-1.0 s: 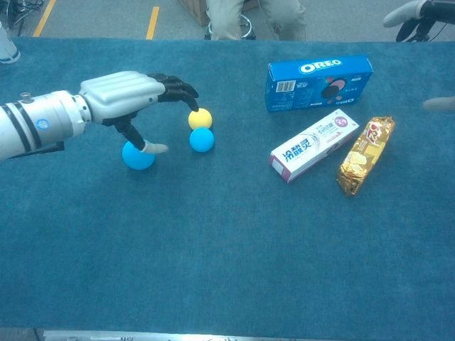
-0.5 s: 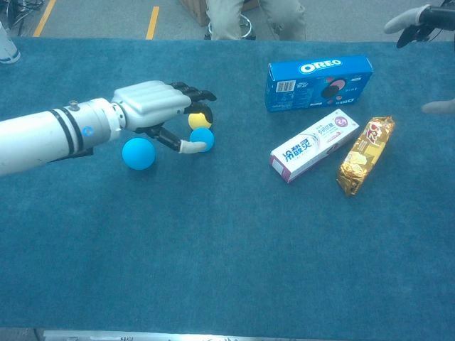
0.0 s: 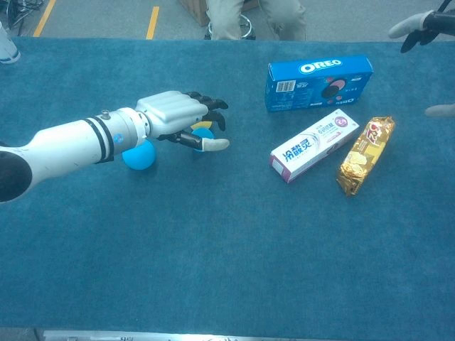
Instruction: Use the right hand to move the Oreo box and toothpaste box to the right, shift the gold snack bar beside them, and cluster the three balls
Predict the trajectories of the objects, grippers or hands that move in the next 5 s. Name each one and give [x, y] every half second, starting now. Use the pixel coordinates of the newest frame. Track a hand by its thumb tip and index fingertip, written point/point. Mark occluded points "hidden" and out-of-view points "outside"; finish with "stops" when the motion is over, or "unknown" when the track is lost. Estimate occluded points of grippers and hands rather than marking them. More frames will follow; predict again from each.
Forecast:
small blue ball: [202, 140] [202, 140] [187, 139] [178, 139] [178, 139] [178, 140] [176, 143] [174, 155] [177, 157] stops
yellow ball: [200, 120] hidden [200, 120] [200, 120] [200, 120] [199, 121] [190, 125] [182, 129] [181, 129] [179, 130] [170, 135]
left robot hand: [229, 143]/[223, 130] [226, 149]/[218, 135] [200, 143]/[193, 129] [196, 130]/[190, 118] [219, 120]/[210, 112] [227, 117]/[214, 110] [212, 124]/[199, 115] [187, 126]/[175, 116] [193, 118]/[182, 107] [199, 134]/[188, 121] [183, 137]/[172, 123]
right robot hand: [426, 112]/[389, 35] [428, 112]/[391, 34] [427, 110]/[392, 29] [427, 110]/[391, 28] [432, 112]/[397, 31] [436, 111]/[403, 31] [438, 110]/[406, 28] [435, 108]/[403, 24] [436, 110]/[404, 25] [441, 111]/[412, 26] [436, 111]/[406, 26]

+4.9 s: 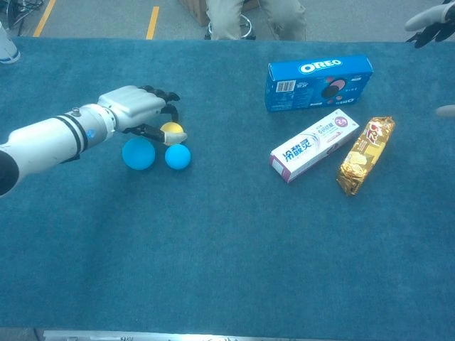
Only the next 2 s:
left robot hand: [187, 136]/[175, 123] [169, 141]/[159, 126] [144, 118]/[139, 96] [63, 107]/[74, 53] [15, 124]/[17, 63]
right robot hand: [436, 112]/[406, 27] [436, 109]/[405, 23] [444, 108]/[415, 20] outside outside

